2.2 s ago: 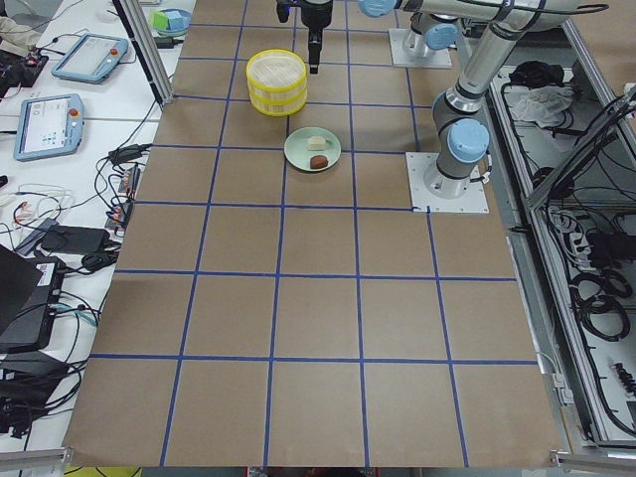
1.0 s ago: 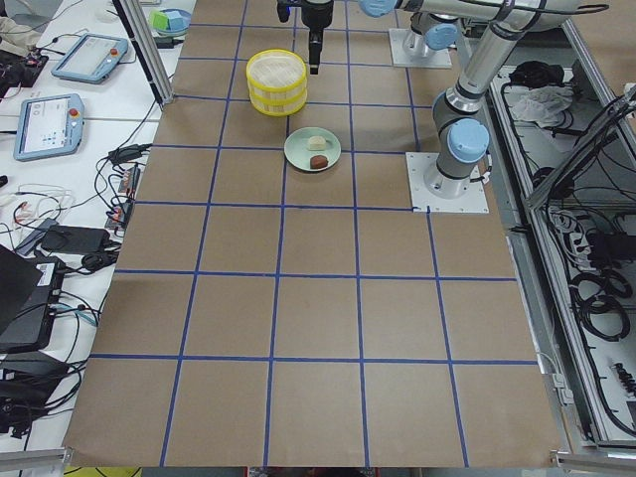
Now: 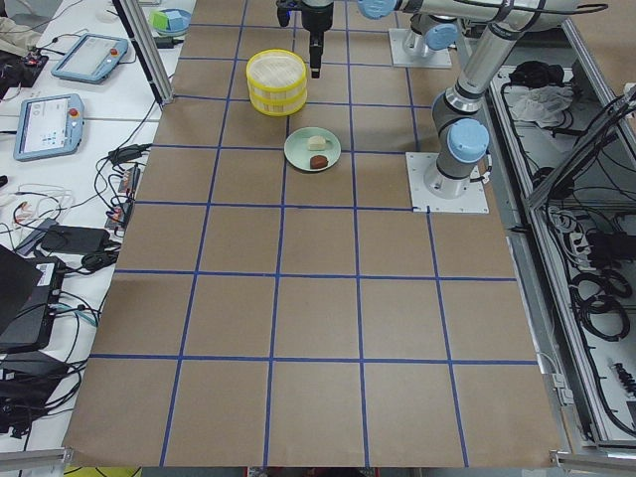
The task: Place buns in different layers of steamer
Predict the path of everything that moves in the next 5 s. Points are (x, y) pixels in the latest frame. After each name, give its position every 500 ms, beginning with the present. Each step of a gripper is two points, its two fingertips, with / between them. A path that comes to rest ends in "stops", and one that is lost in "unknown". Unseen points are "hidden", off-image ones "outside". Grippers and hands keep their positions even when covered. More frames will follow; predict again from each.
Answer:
white bun: (316, 143) (316, 143) (316, 143) (316, 143) (316, 143) (316, 143) (315, 142) (313, 140) (311, 137) (298, 113) hidden
yellow steamer layer: (276, 75) (276, 75) (276, 75) (281, 63) (290, 39) (299, 15) (304, 1) stops
robot's left gripper: (316, 78)/(317, 59) (318, 87)/(319, 68) (312, 103)/(313, 83) (304, 120)/(303, 99) (303, 138)/(302, 118) (307, 149)/(306, 130) (308, 150)/(305, 131) (313, 151)/(309, 134) (312, 145)/(311, 140) (295, 121)/(294, 118) (277, 82)/(276, 79)
robot's right gripper: outside (285, 39)/(286, 26) (280, 61)/(281, 48) (280, 58)/(281, 55) (281, 40)/(281, 39) outside outside stops

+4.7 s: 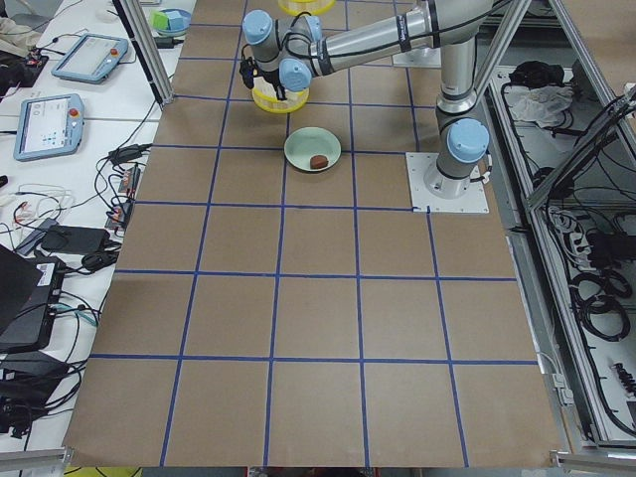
white bun: (288, 95) hidden hidden hidden (275, 84) (275, 84) (275, 84) hidden hidden hidden hidden
yellow steamer layer: (306, 0) (306, 0) (306, 0) (306, 0) (306, 0) hidden hidden hidden (275, 68) stops
robot's left gripper: (285, 101)/(284, 98) (273, 70)/(272, 67) (269, 62)/(269, 60) (273, 69)/(268, 57) (274, 73)/(265, 49) (278, 92)/(272, 71) (292, 115)/(290, 96) (307, 142)/(304, 123) (315, 151)/(311, 132) (317, 153)/(313, 134) (318, 158)/(312, 140)
robot's right gripper: outside outside outside outside outside outside (277, 31)/(277, 29) (277, 47)/(277, 46) (277, 51)/(277, 50) stops

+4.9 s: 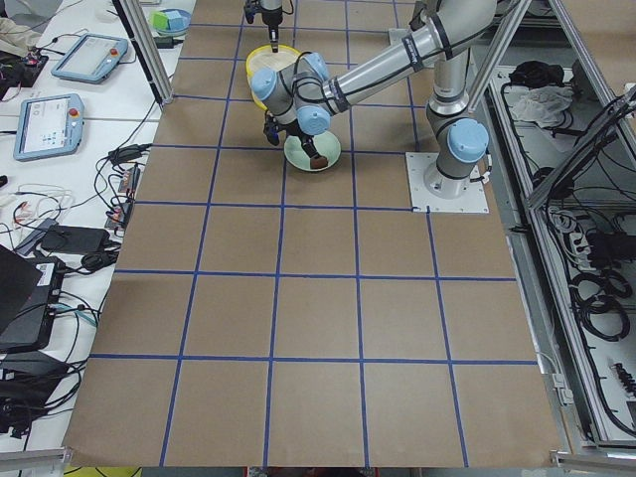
brown bun: (319, 162) (319, 162) (319, 162) (319, 162) (309, 147) (299, 131) hidden hidden hidden hidden hidden
robot's left gripper: (318, 157)/(313, 139) (316, 163)/(310, 145) (314, 167)/(309, 151) (314, 167)/(309, 153) (311, 161)/(310, 158) (296, 138)/(295, 136) (283, 93)/(283, 92) (272, 68)/(272, 67) (270, 65)/(269, 63) (271, 64)/(268, 61) (276, 73)/(258, 55)
robot's right gripper: (276, 53)/(276, 52) (276, 54)/(276, 53) (277, 55)/(277, 53) (279, 55)/(279, 54) (278, 53)/(278, 49) (284, 25)/(284, 11) outside outside outside stops

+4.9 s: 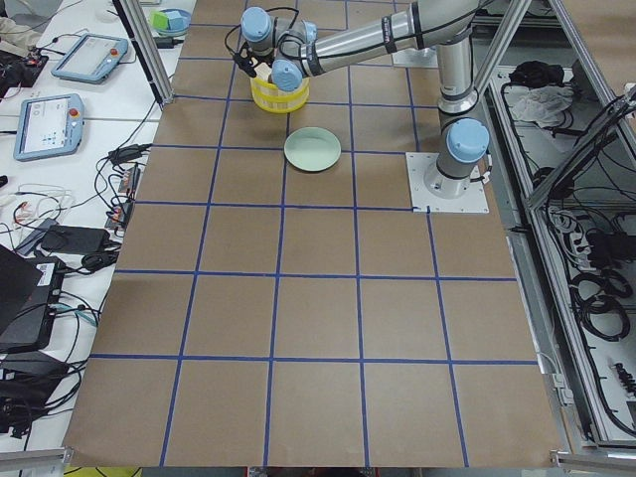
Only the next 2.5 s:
robot's left gripper: (276, 71)/(261, 55) (275, 82)/(263, 61) (286, 90)/(282, 71) (302, 79)/(300, 61) (309, 68)/(306, 49) (310, 69)/(308, 50)

